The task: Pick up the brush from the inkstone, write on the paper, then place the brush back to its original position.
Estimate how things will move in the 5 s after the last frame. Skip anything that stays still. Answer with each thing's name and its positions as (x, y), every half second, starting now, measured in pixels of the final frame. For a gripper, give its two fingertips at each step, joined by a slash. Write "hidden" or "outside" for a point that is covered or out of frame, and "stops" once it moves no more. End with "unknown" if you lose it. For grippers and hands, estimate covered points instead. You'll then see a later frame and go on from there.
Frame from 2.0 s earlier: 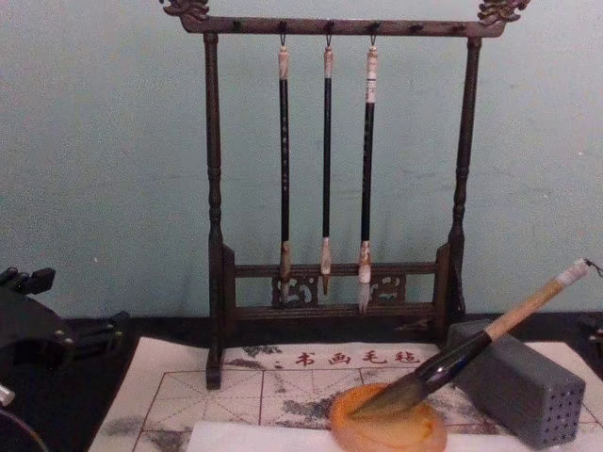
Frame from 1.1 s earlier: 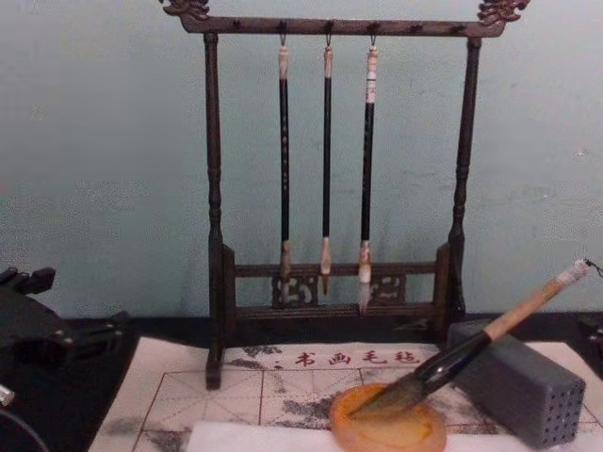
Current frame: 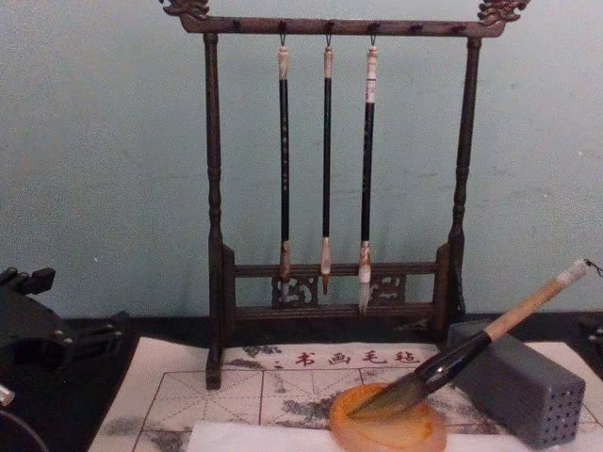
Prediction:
robot's right gripper: (585, 321)/outside (583, 321)/outside (569, 301)/outside (556, 278)/outside (524, 278)/(576, 322) (506, 272)/(552, 323) (493, 266)/(537, 318) (494, 268)/(537, 322) (497, 262)/(539, 317) (499, 266)/(536, 315) (509, 279)/(527, 302)

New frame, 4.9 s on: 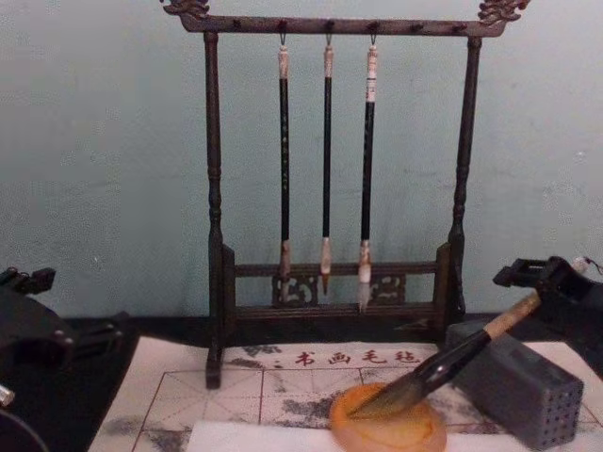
large calligraphy brush with wooden handle: (468, 345) (468, 341) (468, 329) (467, 311) (470, 302) (476, 292) (482, 277) (488, 261) (488, 262) (482, 273) (455, 279)
robot's right gripper: (507, 276)/(528, 305) (516, 285)/(524, 296) (515, 279)/(523, 290) (512, 246)/(520, 256) (507, 238)/(516, 246) (510, 237)/(520, 244) (522, 225)/(533, 232) (527, 194)/(538, 201) (521, 178)/(531, 183) (506, 188)/(516, 191) (479, 203)/(490, 204)

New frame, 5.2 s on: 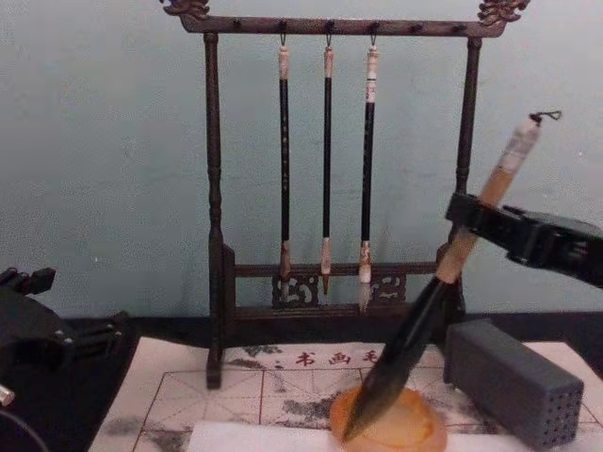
large calligraphy brush with wooden handle: (442, 282) (389, 275) (348, 285) (333, 295) (318, 305) (309, 312) (322, 311) (349, 285) (384, 244) (434, 220) (485, 239)
robot's right gripper: (458, 202)/(469, 202) (403, 198)/(415, 198) (360, 209)/(372, 208) (336, 217)/(348, 216) (321, 231)/(333, 229) (316, 238)/(329, 236) (327, 239)/(340, 237) (348, 234)/(360, 231) (377, 188)/(389, 186) (467, 137)/(477, 142) (523, 174)/(532, 181)

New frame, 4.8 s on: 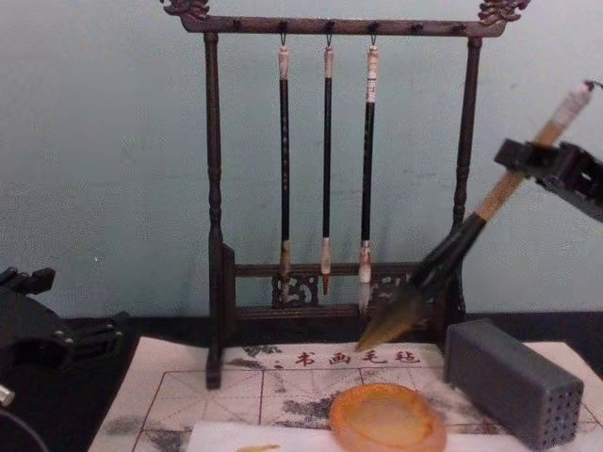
large calligraphy brush with wooden handle: (476, 221) (498, 266) (489, 291) (474, 315) (472, 327) (470, 335) (471, 336) (471, 337) (476, 342) (479, 346) (480, 347)
robot's right gripper: (509, 150)/(518, 157) (534, 201)/(544, 209) (528, 227)/(537, 236) (517, 250)/(525, 260) (516, 265)/(524, 274) (516, 274)/(525, 284) (518, 276)/(527, 287) (517, 275)/(526, 286) (506, 263)/(532, 296) (499, 253)/(541, 306) (502, 253)/(544, 306)

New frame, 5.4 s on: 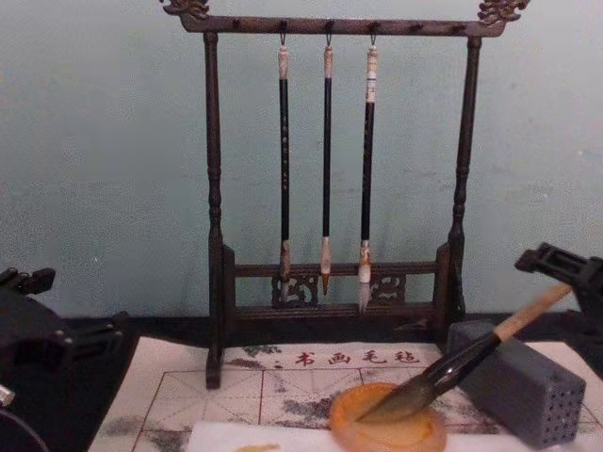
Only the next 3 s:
robot's right gripper: (526, 260)/(568, 315) (559, 264)/outside (535, 305)/(601, 312) (522, 355)/(595, 330) (519, 369)/(592, 340) stops

